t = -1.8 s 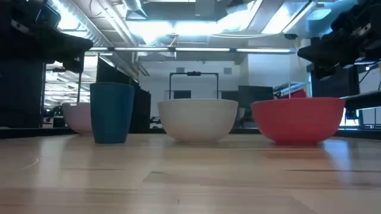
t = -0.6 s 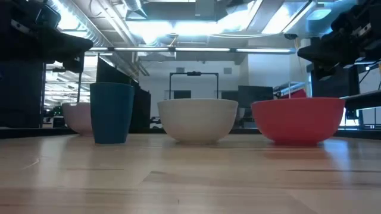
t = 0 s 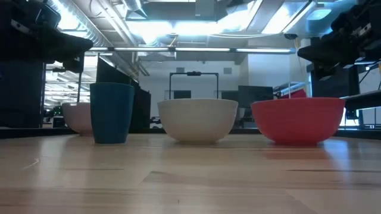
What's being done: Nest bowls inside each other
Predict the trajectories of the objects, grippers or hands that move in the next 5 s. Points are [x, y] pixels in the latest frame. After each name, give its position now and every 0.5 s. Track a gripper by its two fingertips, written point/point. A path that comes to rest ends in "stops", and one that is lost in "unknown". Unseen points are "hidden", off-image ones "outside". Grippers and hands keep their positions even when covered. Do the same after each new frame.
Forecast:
pink bowl: [90, 119] [90, 119] [90, 119] [90, 119] [90, 119] [90, 119] [89, 119] [89, 118] [92, 106] [94, 105] [102, 105]
robot's left gripper: [90, 44]/[90, 44] [94, 38]/[94, 38] [91, 32]/[92, 30] [100, 62]/[105, 61] [108, 96]/[111, 96] [104, 107]/[107, 108] [101, 115]/[103, 116] [101, 112]/[102, 112] [105, 96]/[105, 96] stops
robot's right gripper: [298, 53]/[298, 53] [298, 53]/[298, 53] [298, 53]/[298, 53] [298, 53]/[298, 53] [298, 53]/[298, 53] [298, 53]/[298, 53] [298, 53]/[298, 53] [298, 53]/[298, 53] [298, 54]/[298, 54] [267, 55]/[267, 61] [212, 92]/[216, 96]

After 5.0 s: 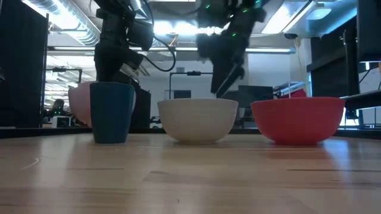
pink bowl: [102, 105] [104, 105] [105, 105] [106, 105] [111, 105] [127, 105] [163, 105] [171, 109] [179, 112] [184, 115] [185, 115]
white bowl: [198, 121] [198, 121] [208, 121] [236, 122] [265, 122] hidden hidden hidden hidden hidden hidden
robot's left gripper: [104, 93]/[104, 93] [104, 93]/[104, 93] [104, 94]/[104, 94] [105, 93]/[105, 93] [111, 93]/[111, 93] [126, 94]/[126, 94] [160, 92]/[160, 92] [174, 90]/[174, 90] [171, 106]/[170, 106] [187, 86]/[183, 85] [175, 32]/[171, 27]
robot's right gripper: [212, 92]/[216, 96] [206, 108]/[209, 111] [213, 120]/[214, 120] [244, 122]/[244, 122] [283, 125]/[283, 125] [288, 123]/[292, 124] [279, 108]/[285, 111] [276, 97]/[281, 102] [276, 93]/[280, 98] [273, 89]/[277, 95] [284, 59]/[280, 71]

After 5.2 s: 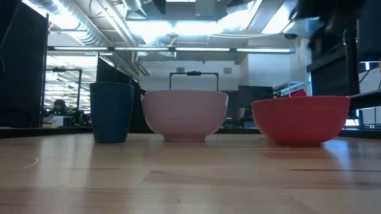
green bowl: hidden hidden hidden hidden hidden [339, 27] [237, 39] [189, 71] [183, 100] hidden hidden
robot's left gripper: [163, 11]/[159, 6] outside outside outside outside outside outside outside outside outside outside
robot's right gripper: [332, 34]/[321, 53] outside outside outside outside [328, 44]/[328, 44] [232, 53]/[232, 53] [201, 79]/[201, 79] [200, 97]/[200, 97] [192, 92]/[197, 96] [183, 80]/[190, 84]

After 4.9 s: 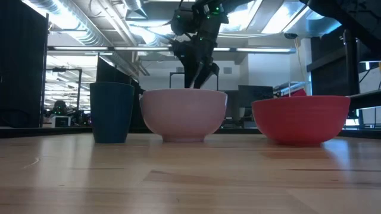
orange bowl: hidden hidden hidden hidden hidden [60, 8] [154, 50] [176, 74] [183, 76] [184, 80] [181, 84]
robot's left gripper: outside outside outside outside outside [92, 18]/[92, 18] [174, 53]/[174, 53] [178, 69]/[178, 69] [192, 69]/[192, 69] [184, 73]/[184, 73] [186, 70]/[186, 70]
robot's right gripper: [186, 87]/[193, 90] [186, 19]/[190, 28] outside outside outside outside [284, 18]/[283, 33] [295, 34]/[293, 52] stops

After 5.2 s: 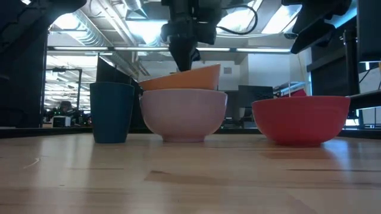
white bowl: hidden hidden hidden hidden hidden hidden [245, 105] [203, 66] [191, 59] [188, 71] [186, 85]
orange bowl: [181, 85] [183, 92] [185, 99] [186, 103] [186, 103] [186, 103] [186, 103] [186, 103] [183, 98] stops
robot's left gripper: [186, 78]/[186, 78] [189, 78]/[186, 77] [185, 72]/[183, 71] [174, 36]/[175, 30] [169, 6]/outside outside outside outside outside stops
robot's right gripper: [294, 32]/[292, 50] [296, 30]/[292, 49] [278, 43]/[279, 55] [255, 86]/[262, 91] [258, 104]/[264, 105] [254, 125]/[258, 125] [247, 95]/[247, 95] [193, 39]/[193, 39] [191, 65]/[191, 65] [178, 67]/[178, 67] [177, 78]/[176, 79]

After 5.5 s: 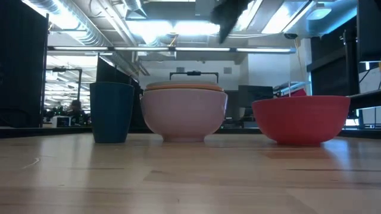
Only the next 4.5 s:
red bowl: [301, 120] [301, 120] [301, 120] [310, 77] [249, 82] [187, 87] [184, 87] stops
robot's right gripper: [228, 31]/[221, 42] [298, 88]/[287, 94] [292, 110]/[285, 113] [288, 86]/[288, 86] [197, 52]/[197, 52] [189, 88]/[189, 88] [183, 85]/[184, 88] [193, 50]/[193, 61] [185, 36]/[178, 48] [198, 78]/[190, 86]

